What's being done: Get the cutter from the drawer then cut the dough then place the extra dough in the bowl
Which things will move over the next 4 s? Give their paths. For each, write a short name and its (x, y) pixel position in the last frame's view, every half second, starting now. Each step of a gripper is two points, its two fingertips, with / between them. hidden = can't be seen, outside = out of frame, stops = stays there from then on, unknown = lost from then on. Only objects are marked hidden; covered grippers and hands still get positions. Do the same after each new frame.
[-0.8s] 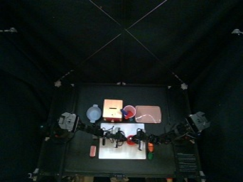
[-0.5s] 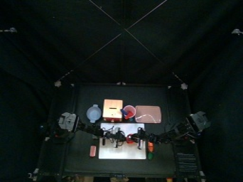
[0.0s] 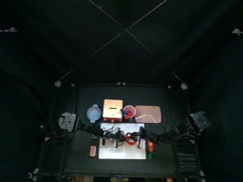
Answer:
red dough ring: (131, 140) (131, 140) (131, 140) (131, 140) (131, 140) (131, 140) (126, 137) (118, 133) (109, 128)
red round cutter: (129, 136) (134, 132) (136, 131) (135, 131) stops
robot's left gripper: (128, 137)/(127, 142) (128, 138)/(127, 143) (128, 137)/(127, 144) (131, 133)/(130, 140) (132, 131)/(131, 139) (132, 131)/(131, 138) (132, 132)/(131, 137) (125, 129)/(124, 135) (108, 122)/(108, 128)
robot's right gripper: (129, 139)/(130, 136) (135, 134)/(135, 131) (136, 133)/(138, 128) (136, 135)/(137, 129) stops

